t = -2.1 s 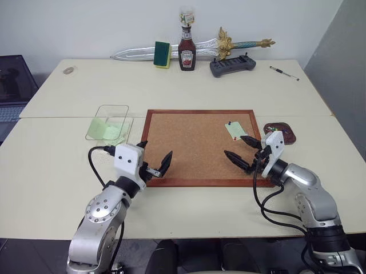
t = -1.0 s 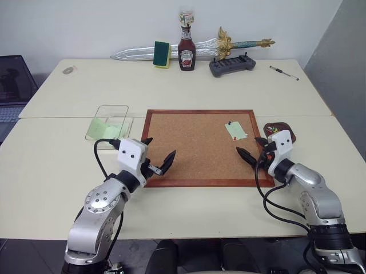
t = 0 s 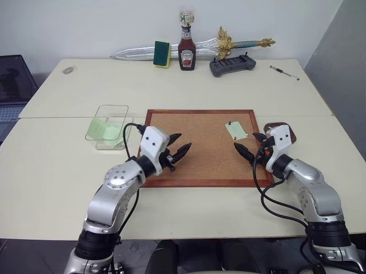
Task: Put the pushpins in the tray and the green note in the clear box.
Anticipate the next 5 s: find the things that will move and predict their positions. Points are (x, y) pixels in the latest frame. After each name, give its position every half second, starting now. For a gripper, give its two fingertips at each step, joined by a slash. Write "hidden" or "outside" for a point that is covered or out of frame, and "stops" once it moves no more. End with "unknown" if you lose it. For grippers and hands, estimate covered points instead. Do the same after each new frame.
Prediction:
left gripper: (182, 134)/(192, 143) (194, 137)/(196, 140) (196, 141)/(197, 143) (197, 148)/(198, 150) (199, 149)/(199, 151) (199, 150)/(200, 152) stops
right gripper: (233, 143)/(252, 134) (232, 143)/(251, 133) (224, 135)/(242, 125) (211, 123)/(228, 114) (215, 119)/(231, 112) (222, 122)/(231, 118) (227, 122)/(229, 120) (227, 122)/(229, 120) (247, 118)/(249, 116) (267, 114)/(269, 112) (281, 124)/(283, 122)

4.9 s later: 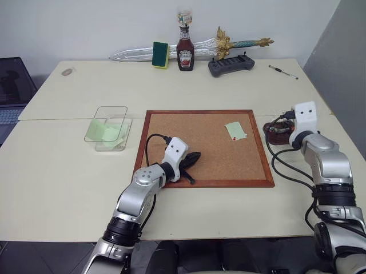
orange-red pushpin: (246, 135) (246, 135) (246, 135) (246, 135) (247, 135) (247, 135) (242, 128) (249, 123) hidden hidden hidden
right gripper: (282, 123)/(284, 121) (275, 127)/(279, 124) (265, 119)/(282, 114) (245, 135)/(256, 130) (240, 136)/(251, 131) (245, 135)/(247, 134) (240, 128)/(242, 126) (248, 123)/(249, 121) (278, 131)/(280, 129) (274, 129)/(282, 126) (277, 122)/(289, 116)

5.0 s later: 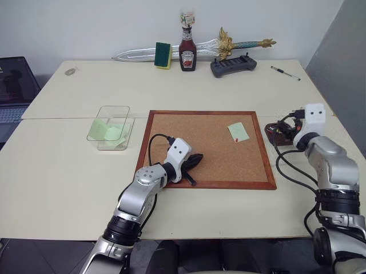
red pushpin: (237, 140) (237, 140) (237, 140) (237, 140) (233, 130) (231, 124) (230, 126) (229, 128) (226, 128) (218, 130) (214, 131)
green paper note: (238, 132) (238, 132) (239, 132) (239, 132) (236, 124) (234, 120) (234, 121) (233, 123) (230, 123) (219, 126) (216, 127)
left gripper: (203, 154)/(204, 156) (203, 154)/(204, 156) (204, 154)/(204, 156) (204, 154)/(204, 156) (204, 154)/(204, 156) (202, 152)/(204, 154) (194, 140)/(204, 146) (192, 127)/(210, 137) (192, 117)/(208, 133) (206, 114)/(215, 137) (214, 118)/(218, 136)
right gripper: (277, 122)/(289, 116) (244, 141)/(255, 132) (233, 143)/(241, 138) (234, 140)/(237, 138) (231, 130)/(232, 128) (229, 124)/(230, 122) (229, 126)/(230, 124) (227, 128)/(229, 126) (225, 128)/(226, 126) (216, 130)/(217, 128) (212, 131)/(213, 129)

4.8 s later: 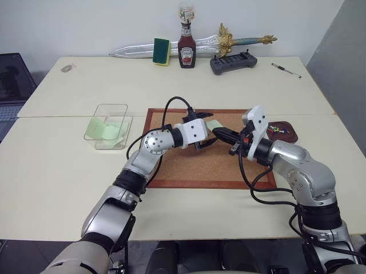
red pushpin: (214, 131) (214, 130) (214, 127) hidden hidden hidden hidden hidden (272, 130) hidden hidden
green paper note: (215, 126) (216, 129) (217, 130) (216, 129) (215, 129) (216, 131) (217, 130) (214, 127) (187, 115) (130, 104) (104, 108)
left gripper: (214, 114)/(218, 138) (215, 125)/(217, 134) (215, 131)/(216, 132) (213, 130)/(214, 132) (211, 129)/(213, 132) (211, 132)/(213, 135) (212, 132)/(214, 135) (209, 128)/(211, 131) (183, 117)/(186, 120) (129, 108)/(132, 110) (97, 108)/(106, 109)
right gripper: (212, 131)/(213, 129) (213, 130)/(214, 128) (217, 125)/(218, 124) (241, 119)/(243, 117) (266, 112)/(268, 110) (274, 126)/(277, 124) (269, 134)/(278, 126) (267, 130)/(280, 122) (228, 132)/(239, 122) (186, 136)/(197, 119) (176, 137)/(188, 118)

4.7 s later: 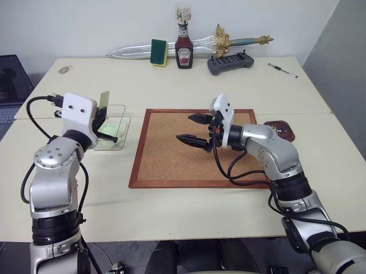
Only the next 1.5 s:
green paper note: (104, 101) (103, 112) (103, 123) (102, 131)
left gripper: (104, 106)/(106, 107) (93, 109)/(106, 110) (82, 112)/(106, 112) (73, 110)/(107, 108)

